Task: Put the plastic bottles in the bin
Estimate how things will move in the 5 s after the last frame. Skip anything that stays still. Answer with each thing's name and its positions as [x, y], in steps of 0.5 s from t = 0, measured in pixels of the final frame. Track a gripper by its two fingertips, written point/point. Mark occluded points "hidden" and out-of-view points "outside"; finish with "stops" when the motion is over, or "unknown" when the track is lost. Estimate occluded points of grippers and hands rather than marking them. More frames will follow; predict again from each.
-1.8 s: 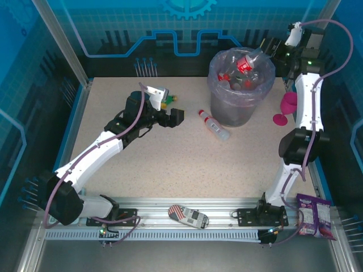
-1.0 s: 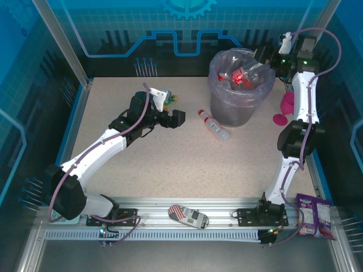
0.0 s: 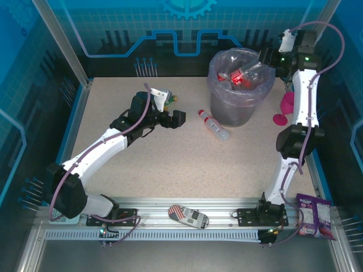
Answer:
green bottle with yellow cap: [161, 100] [161, 100] [161, 100] [161, 100] [161, 100] [160, 102] [158, 104] [157, 106] [155, 106] [173, 100] [186, 98]
robot's left gripper: [168, 109]/[185, 115] [168, 110]/[185, 115] [168, 113]/[185, 118] [150, 95]/[167, 98] [144, 90]/[160, 88] [152, 102]/[167, 101] [153, 112]/[168, 114] [151, 111]/[162, 112] [150, 113]/[160, 113] [167, 108]/[176, 110] [182, 110]/[190, 114]
robot's right gripper: [259, 57]/[267, 59] [250, 63]/[258, 65] [251, 56]/[265, 58] [252, 74]/[266, 77] [249, 93]/[264, 96] [249, 95]/[264, 98] [249, 96]/[263, 100] [249, 96]/[262, 100] [246, 95]/[260, 99] [210, 92]/[223, 92] [191, 93]/[204, 95]

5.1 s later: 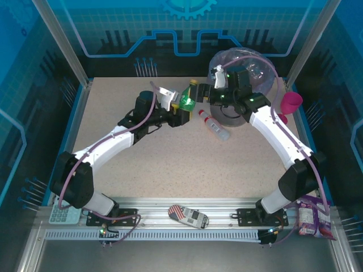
green bottle with yellow cap: [188, 99] [191, 98] [202, 88] [230, 69] [231, 70] [224, 72] stops
robot's left gripper: [184, 109]/[191, 113] [187, 109]/[194, 114] [182, 103]/[195, 109] [175, 116]/[191, 116] [175, 118]/[191, 117] [175, 119]/[191, 118] [177, 119]/[193, 117] [186, 127]/[199, 118] [201, 131]/[211, 120] [204, 130]/[212, 120] [208, 127]/[213, 119]
robot's right gripper: [189, 93]/[202, 95] [186, 95]/[195, 98] [196, 75]/[204, 75] [230, 54]/[242, 53] [225, 66]/[236, 64] [219, 69]/[235, 67] [226, 65]/[239, 63] [235, 81]/[249, 80] [245, 95]/[259, 96] [247, 96]/[261, 98] [250, 99]/[264, 100]

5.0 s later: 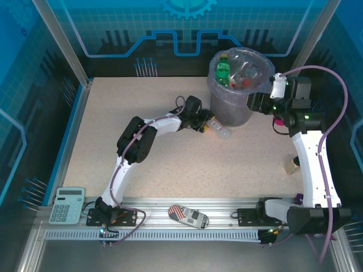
slim clear bottle with red cap and white label: [216, 126] [210, 128] [199, 115] [195, 115] [196, 117] [211, 102] [232, 75] [247, 60] [250, 62] [253, 64] [255, 65]
robot's left gripper: [208, 127]/[213, 119] [203, 127]/[208, 120] [195, 113]/[199, 109] [190, 112]/[195, 114] [194, 113]/[198, 117] [194, 113]/[200, 117] [180, 96]/[190, 103] [181, 98]/[192, 96] [182, 101]/[192, 98] [181, 104]/[191, 101] [181, 106]/[191, 102]
robot's right gripper: [250, 99]/[264, 100] [248, 99]/[261, 101] [237, 99]/[249, 100] [202, 102]/[215, 103] [193, 102]/[205, 103] [194, 101]/[200, 102] [209, 70]/[215, 69] [271, 29]/[280, 29] [269, 35]/[276, 34] [258, 37]/[265, 36] [250, 51]/[257, 50]

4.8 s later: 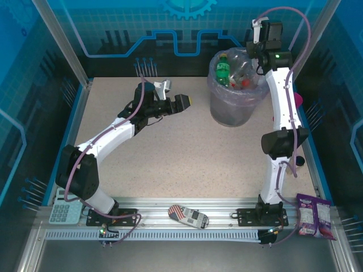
clear cola bottle with red label: [241, 75] [241, 74] [238, 74] [238, 74] [236, 73] [234, 73] [234, 73] [234, 73] [230, 73] [211, 78] [192, 86]
green bottle with yellow cap: [223, 71] [223, 72] [223, 73] [222, 73] [222, 72] [221, 72] [221, 72] [221, 72] [217, 72] [198, 76] [176, 84]
slim clear bottle with red cap and white label: [255, 65] [255, 67] [254, 69] [256, 67] [248, 70] [245, 70] [247, 70] [247, 70] [243, 69] [222, 73] [200, 80]
grey bin with plastic liner: [238, 87] [238, 87] [238, 87] [238, 87] [238, 87] [238, 87] [238, 87] [238, 87] [234, 87] [215, 89] [195, 94]
robot's left gripper: [181, 105]/[191, 102] [181, 106]/[191, 102] [181, 106]/[191, 102] [181, 106]/[191, 102] [181, 106]/[192, 103] [181, 108]/[191, 104] [181, 108]/[191, 104] [179, 109]/[190, 104] [172, 108]/[183, 104] [136, 114]/[151, 108] [117, 128]/[134, 121]
robot's right gripper: [253, 45]/[259, 44] [248, 54]/[257, 53] [244, 58]/[257, 56] [255, 51]/[273, 50] [252, 58]/[265, 58] [245, 60]/[257, 61] [269, 57]/[283, 60] [265, 67]/[273, 70] [257, 75]/[265, 79] [233, 76]/[241, 79] [215, 74]/[228, 78]

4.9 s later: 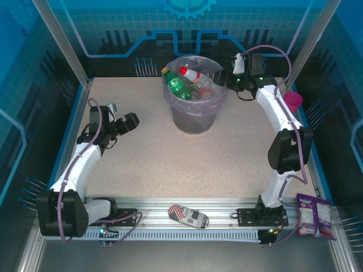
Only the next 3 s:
robot's left gripper: [119, 127]/[135, 119] [109, 131]/[128, 125] [110, 133]/[129, 128] [112, 126]/[131, 123] [118, 128]/[137, 127] stops
robot's right gripper: [214, 79]/[223, 82] [241, 80]/[262, 82] [233, 129]/[253, 126] [234, 125]/[253, 122] [237, 128]/[257, 126] stops

